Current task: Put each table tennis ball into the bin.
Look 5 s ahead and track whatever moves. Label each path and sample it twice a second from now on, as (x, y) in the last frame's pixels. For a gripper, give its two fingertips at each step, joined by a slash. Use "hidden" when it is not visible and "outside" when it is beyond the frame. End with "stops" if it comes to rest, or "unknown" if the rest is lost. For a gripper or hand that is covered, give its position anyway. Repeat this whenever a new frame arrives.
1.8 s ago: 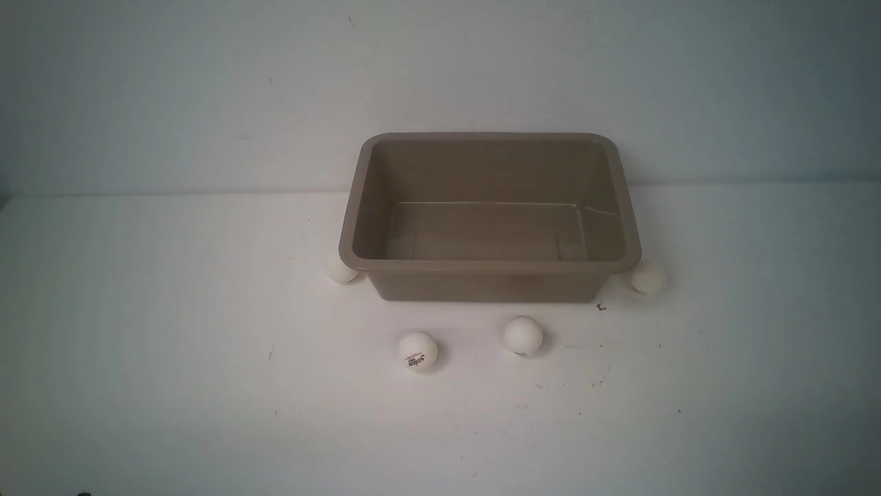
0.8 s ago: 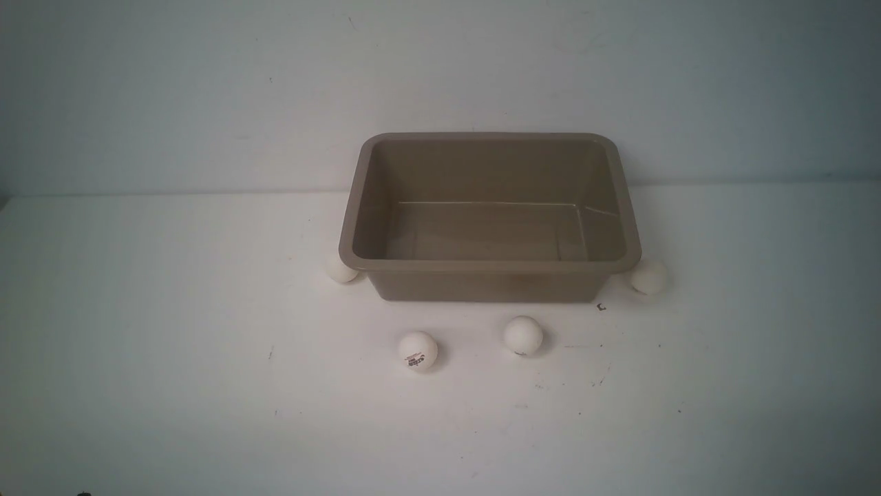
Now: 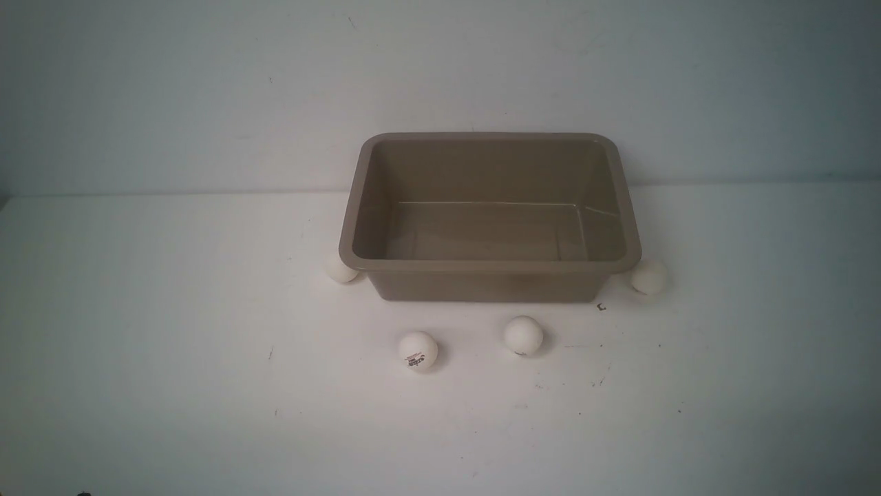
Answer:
robot's left gripper: outside outside outside outside outside (16, 470)/(77, 459) (10, 441)/(68, 431) (61, 425)/(131, 453) (160, 364)/(211, 403) (261, 320)/(298, 348) (278, 267)/(314, 283)
robot's right gripper: outside outside outside outside outside outside outside outside (848, 342)/outside (790, 276)/(829, 251) (789, 272)/(828, 246)

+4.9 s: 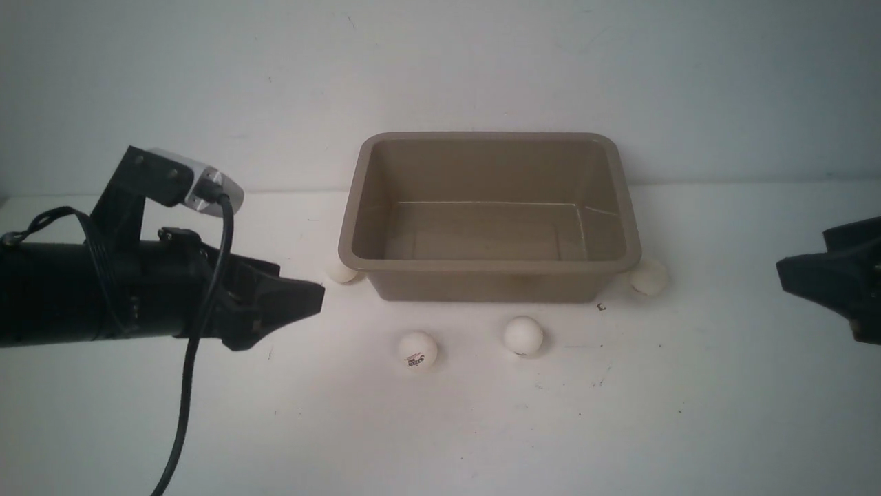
robot's left gripper: (281, 284)/(316, 301) (200, 374)/(244, 386) (253, 356)/(294, 373) (354, 321)/(397, 344) (397, 339)/(442, 361) (392, 337)/(437, 357) (407, 312)/(451, 329) (409, 331)/(453, 346) (420, 348)/(448, 356) (452, 322)/(478, 336) (418, 174)/(445, 197)
robot's right gripper: (789, 272)/(828, 246) (794, 258)/(835, 233) (792, 236)/(834, 212) (786, 231)/(828, 210) (783, 237)/(824, 215) stops

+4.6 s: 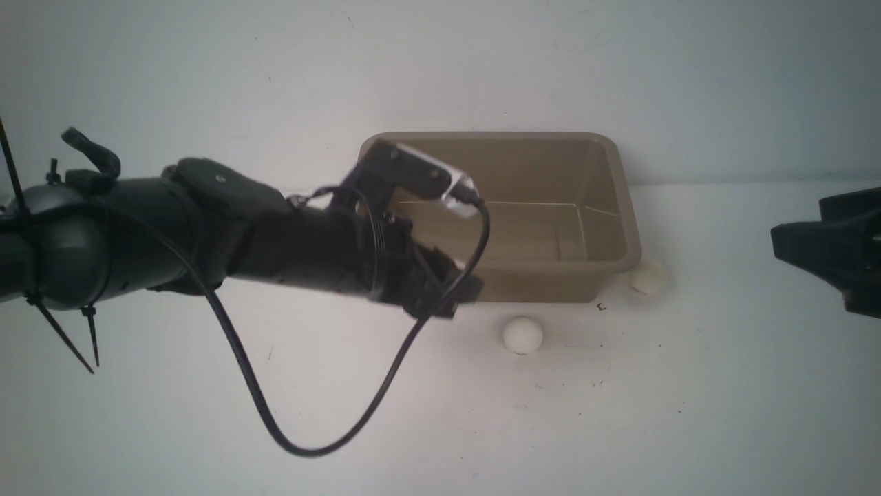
white table tennis ball with logo: hidden (412, 203) (407, 231) (405, 230) (407, 225) (402, 245) (396, 258) hidden hidden (395, 269) (395, 269)
robot's left gripper: (452, 282)/(478, 299) (420, 181)/(444, 206) (358, 101)/(406, 127) (417, 53)/(470, 67) (436, 248)/(477, 274) (337, 237)/(378, 268) (357, 242)/(400, 267) (390, 254)/(429, 280) (372, 257)/(410, 287) (344, 178)/(387, 215) (331, 162)/(376, 202)
robot's right gripper: (783, 238)/(823, 214) (781, 241)/(821, 217) (785, 234)/(826, 211) (784, 220)/(826, 198) (792, 207)/(835, 186) (746, 256)/(782, 242) (687, 264)/(718, 245) (668, 274)/(699, 256) (574, 330)/(602, 307) (527, 336)/(560, 317) (515, 334)/(556, 318)

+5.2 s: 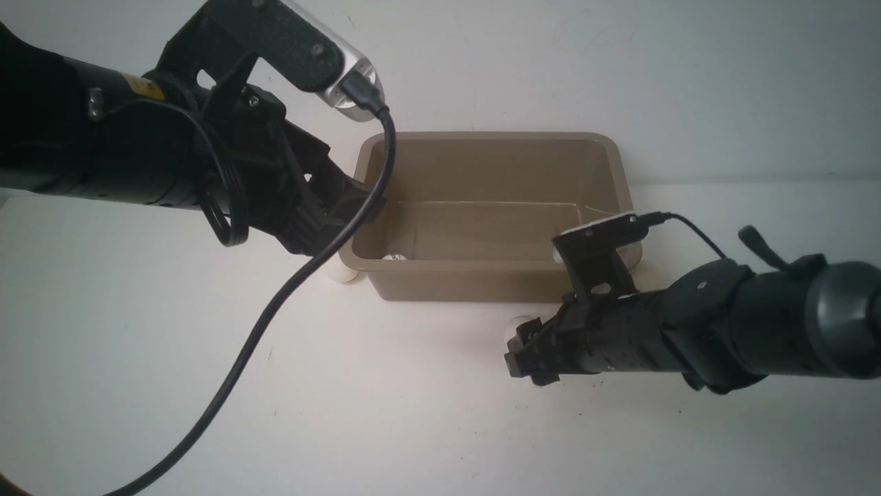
white table tennis ball: (523, 335) (523, 335) hidden hidden hidden (471, 336) (376, 336) (262, 355) (149, 376) (40, 393) hidden
robot's left gripper: (331, 163)/(376, 203) (331, 163)/(376, 203) (331, 171)/(375, 212) (331, 171)/(375, 212) (331, 171)/(375, 212) (330, 171)/(374, 213) (329, 172)/(373, 213) (210, 229)/(255, 269) (113, 286)/(164, 298) (38, 349)/(92, 347) outside
robot's right gripper: (516, 349)/(557, 332) (501, 353)/(541, 337) (495, 341)/(535, 324) (500, 335)/(540, 318) (497, 338)/(537, 321) (503, 360)/(529, 348) (510, 347)/(510, 347) (483, 281)/(505, 266) (514, 169)/(549, 144) (508, 178)/(542, 152) (503, 195)/(535, 165)

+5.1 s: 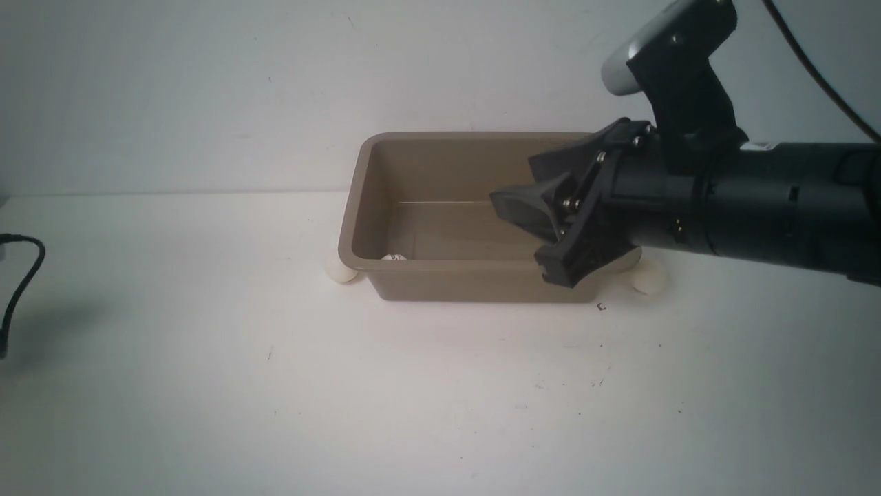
white table tennis ball with logo: (395, 269) (395, 269) (395, 269) (396, 269) (417, 270) (482, 273) (525, 272) (552, 273) hidden (503, 273) (495, 271)
white table tennis ball: hidden (54, 348) (206, 208) hidden (499, 235) (541, 202) (526, 205) (522, 207) (534, 207) stops
robot's left gripper: outside (76, 359)/(112, 351) (171, 211)/(201, 213) (363, 97)/(387, 109) (396, 128)/(430, 142) (267, 76)/(309, 95) (188, 131)/(236, 153) (179, 174)/(226, 198) (286, 216)/(321, 252) (296, 218)/(331, 252) (297, 218)/(332, 252)
robot's right gripper: (501, 199)/(533, 168) (509, 182)/(542, 152) (517, 168)/(552, 139) (520, 164)/(555, 136) (520, 165)/(555, 136) (532, 137)/(569, 107) (620, 89)/(660, 68) (741, 113)/(780, 98) (719, 204)/(751, 190) (680, 230)/(718, 210) (662, 266)/(695, 246)

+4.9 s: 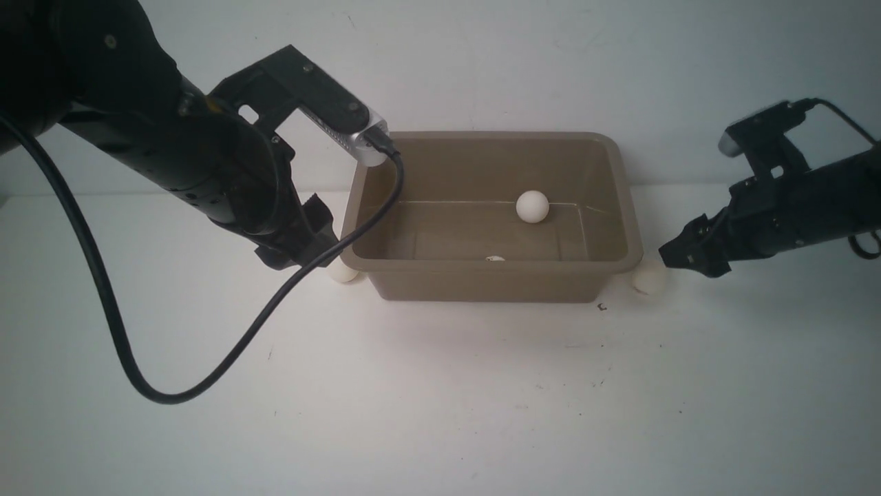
white table tennis ball: (648, 277) (648, 277) hidden (648, 277) hidden (636, 278) (654, 260) (666, 190) (589, 164) (549, 233) (513, 226)
robot's left gripper: (297, 218)/(332, 252) (298, 218)/(333, 252) (298, 218)/(333, 252) (298, 218)/(333, 252) (298, 218)/(334, 253) (298, 218)/(333, 253) (298, 218)/(333, 253) (299, 218)/(334, 252) (301, 212)/(336, 246) (304, 190)/(342, 223) (257, 74)/(307, 116)
robot's right gripper: (665, 256)/(700, 236) (642, 277)/(674, 258) (630, 280)/(663, 259) (633, 277)/(664, 257) (630, 280)/(659, 263) (626, 287)/(656, 272) (630, 292)/(654, 281) (701, 200)/(728, 184) (567, 177)/(590, 158) (547, 193)/(578, 171) (616, 119)/(655, 99)

